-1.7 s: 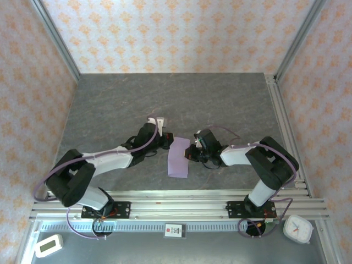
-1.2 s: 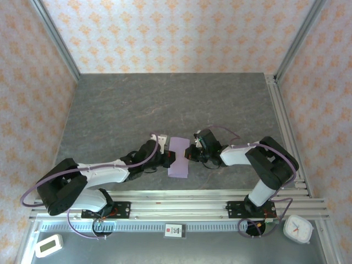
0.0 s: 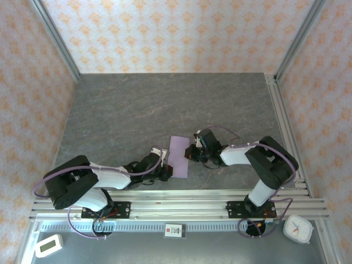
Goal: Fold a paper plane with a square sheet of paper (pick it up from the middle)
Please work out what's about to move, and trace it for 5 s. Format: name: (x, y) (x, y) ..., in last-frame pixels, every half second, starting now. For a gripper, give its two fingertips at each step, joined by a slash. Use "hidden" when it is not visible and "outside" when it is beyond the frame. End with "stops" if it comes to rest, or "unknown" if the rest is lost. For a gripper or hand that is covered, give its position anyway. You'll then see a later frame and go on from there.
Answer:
robot's left gripper: (173, 170)/(173, 170) (175, 167)/(175, 167) (172, 173)/(172, 173) (175, 155)/(175, 155) (177, 140)/(177, 140) (173, 145)/(173, 145) (175, 142)/(175, 142) (172, 160)/(172, 160) (177, 156)/(177, 156) (174, 171)/(174, 172) (176, 169)/(176, 169)

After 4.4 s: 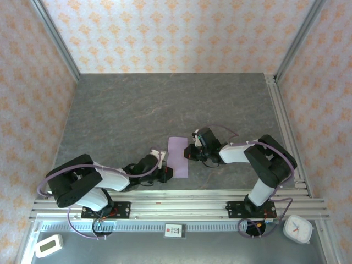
robot's left gripper: (174, 172)/(174, 172) (174, 170)/(175, 170) (173, 175)/(173, 175) (176, 145)/(176, 145) (174, 138)/(174, 138) (174, 138)/(174, 138) (173, 140)/(173, 140) stops
robot's right gripper: (184, 156)/(184, 156) (184, 156)/(184, 156) (184, 156)/(184, 156) (184, 156)/(184, 156) (184, 156)/(184, 156) (184, 156)/(184, 156) (184, 156)/(184, 156) (181, 151)/(181, 151) (189, 142)/(189, 142) (176, 147)/(176, 147) (169, 151)/(169, 151)

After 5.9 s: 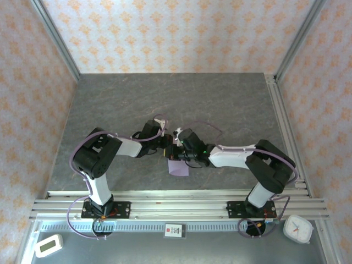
robot's left gripper: (172, 139)/(172, 139) (172, 139)/(173, 139) (173, 139)/(173, 139) (173, 139)/(173, 139) (173, 139)/(173, 139) (173, 139)/(173, 139) (173, 139)/(173, 139) (172, 138)/(172, 138) (174, 148)/(174, 148) (173, 154)/(173, 154) (172, 145)/(172, 145)
robot's right gripper: (165, 153)/(165, 153) (166, 157)/(166, 157) (167, 160)/(167, 160) (167, 164)/(167, 164) (166, 171)/(166, 171) (171, 175)/(171, 175) (167, 165)/(167, 165) (170, 169)/(170, 169) stops

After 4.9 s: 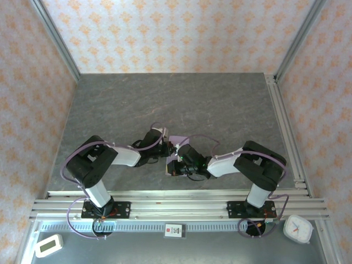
purple paper sheet: (178, 156) (179, 155) (179, 155) (179, 155) (178, 154) (178, 153) (178, 153) (178, 153) (181, 155) stops
robot's left gripper: (173, 147)/(173, 147) (174, 140)/(174, 140) (176, 134)/(176, 134) (177, 130)/(177, 130) (171, 117)/(172, 117) (163, 117)/(163, 117) (172, 148)/(172, 148) (175, 158)/(175, 158) (173, 163)/(173, 163) (175, 160)/(177, 160) (163, 150)/(173, 144)
robot's right gripper: (168, 169)/(168, 169) (168, 168)/(168, 168) (168, 168)/(168, 168) (168, 167)/(168, 167) (167, 167)/(167, 167) (173, 148)/(173, 148) (196, 154)/(196, 154) (195, 153)/(196, 154) (194, 151)/(196, 152) (193, 149)/(198, 150) (190, 140)/(193, 141)

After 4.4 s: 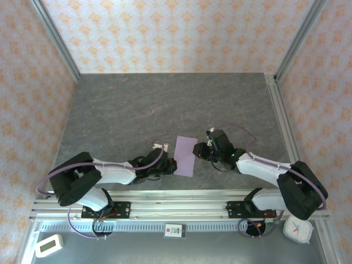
robot's left gripper: (177, 164)/(177, 164) (165, 152)/(175, 147) (165, 132)/(175, 121) (168, 120)/(177, 107) (168, 114)/(178, 100) (155, 115)/(170, 106) (166, 134)/(184, 137) (160, 138)/(178, 139) (156, 143)/(174, 138) (149, 152)/(167, 150) (152, 158)/(171, 159)
robot's right gripper: (194, 150)/(197, 150) (191, 141)/(195, 142) (185, 139)/(187, 140) (177, 134)/(178, 135) (186, 141)/(187, 141) (193, 150)/(198, 152) (199, 157)/(204, 160) (191, 166)/(196, 168) (192, 165)/(197, 166) (191, 147)/(191, 148) (190, 146)/(190, 146)

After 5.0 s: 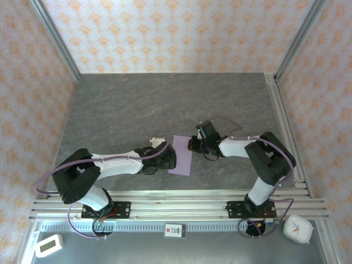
robot's left gripper: (152, 158)/(171, 159) (155, 161)/(174, 164) (159, 145)/(179, 146) (156, 140)/(174, 145) (153, 142)/(171, 146) (153, 145)/(172, 147) stops
robot's right gripper: (189, 146)/(189, 146) (184, 142)/(184, 142) (189, 144)/(192, 145) (190, 158)/(195, 160) (186, 164)/(191, 165) (185, 166)/(190, 168) (183, 167)/(187, 168) (186, 164)/(191, 165) (186, 165)/(190, 166) (185, 165)/(188, 165) (177, 162)/(181, 163)

